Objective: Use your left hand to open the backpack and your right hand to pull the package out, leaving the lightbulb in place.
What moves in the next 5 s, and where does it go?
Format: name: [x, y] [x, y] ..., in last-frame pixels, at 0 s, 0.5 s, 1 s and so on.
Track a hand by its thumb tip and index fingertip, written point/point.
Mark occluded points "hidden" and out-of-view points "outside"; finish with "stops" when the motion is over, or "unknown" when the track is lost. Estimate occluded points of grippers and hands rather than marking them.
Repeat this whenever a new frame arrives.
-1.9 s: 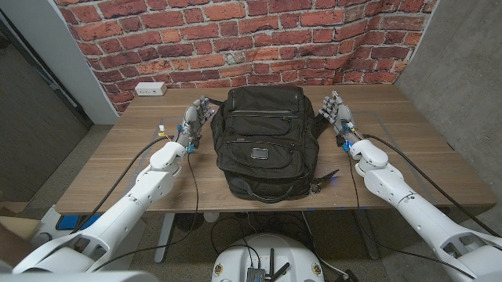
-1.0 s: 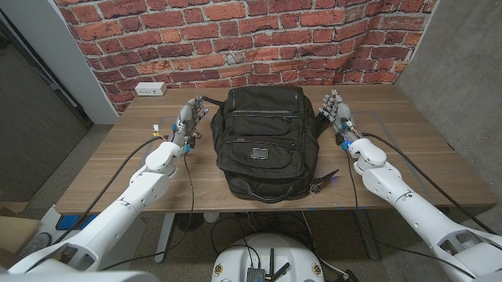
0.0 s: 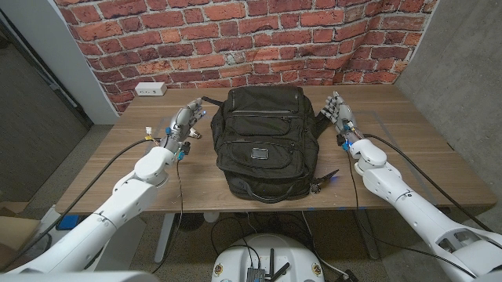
left robot hand: [205, 112]/[202, 99] [203, 113]/[202, 98] [202, 110]/[204, 96] [208, 106]/[209, 95] [211, 111]/[213, 96] [216, 123]/[220, 103] [217, 131]/[223, 108] [218, 138]/[227, 114] [220, 146]/[231, 119] [220, 154]/[233, 127] [220, 163]/[235, 136]

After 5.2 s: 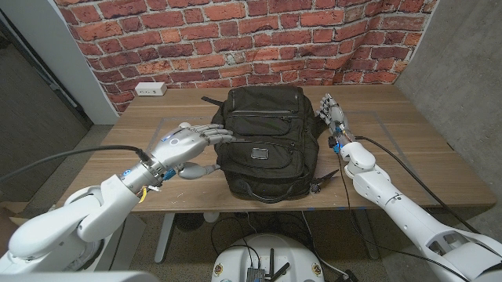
left robot hand: [220, 166]/[235, 139] [218, 173]/[236, 145] [217, 176]/[235, 149] [219, 178]/[235, 152] [223, 177]/[237, 155] [225, 176]/[239, 155] [226, 174]/[240, 156] [226, 170]/[239, 156] [226, 165]/[237, 155] [226, 161]/[236, 155] [227, 154]/[235, 150]

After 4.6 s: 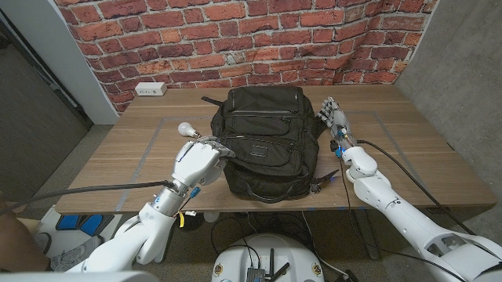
left robot hand: [226, 160]/[235, 155] [227, 153]/[235, 148] [228, 146]/[236, 141] [230, 141]/[238, 135] [231, 133]/[238, 127] [232, 124]/[239, 118] [232, 116]/[239, 109] [233, 111]/[239, 105] [234, 109]/[240, 103] [237, 105]/[242, 100] [241, 100]/[246, 95]

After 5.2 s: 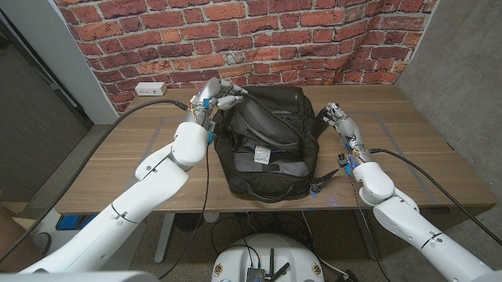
black backpack: [267, 143] [267, 143] [267, 142] [267, 141] [267, 138] [267, 137] [267, 136] stops
left robot hand: [242, 98]/[247, 92] [244, 94]/[249, 89] [243, 91]/[248, 84] [242, 85]/[246, 78] [242, 79]/[244, 72] [242, 76]/[243, 69] [243, 74]/[243, 66] [245, 72]/[244, 64] [249, 70]/[248, 63] stops
right robot hand: [324, 118]/[329, 103] [323, 118]/[328, 103] [324, 118]/[327, 103] [327, 120]/[329, 105] [328, 121]/[331, 107] [330, 120]/[332, 112] [330, 120]/[332, 116] [324, 124]/[326, 119] [320, 129]/[322, 124] [314, 135]/[318, 128] [302, 140]/[306, 130]

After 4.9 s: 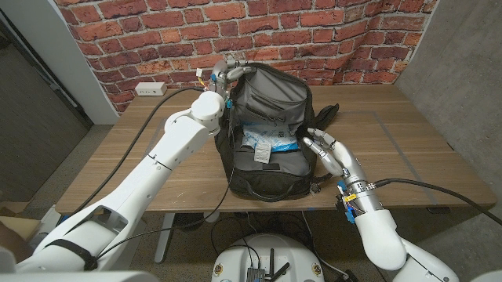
left robot hand: [253, 69]/[252, 61] [253, 70]/[251, 62] [250, 70]/[249, 62] [247, 70]/[246, 63] [245, 71]/[243, 63] stops
right robot hand: [304, 139]/[308, 130] [294, 143]/[297, 131] [284, 149]/[287, 131] [278, 154]/[279, 132] [272, 159]/[274, 130] [270, 161]/[269, 129] [270, 160]/[267, 128] [267, 159]/[264, 128] [265, 157]/[262, 127] stops

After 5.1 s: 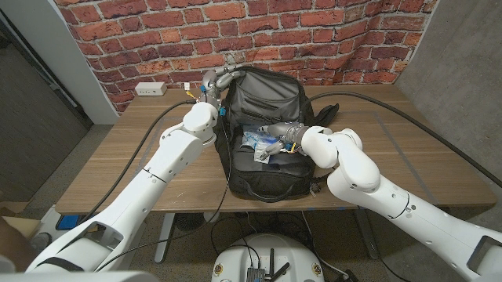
right robot hand: [261, 157]/[260, 129] [261, 158]/[261, 131] [261, 158]/[261, 134] [260, 156]/[259, 138] [260, 155]/[259, 142] [261, 156]/[258, 141] [263, 155]/[259, 142] [265, 153]/[260, 143] [265, 149]/[259, 141] stops

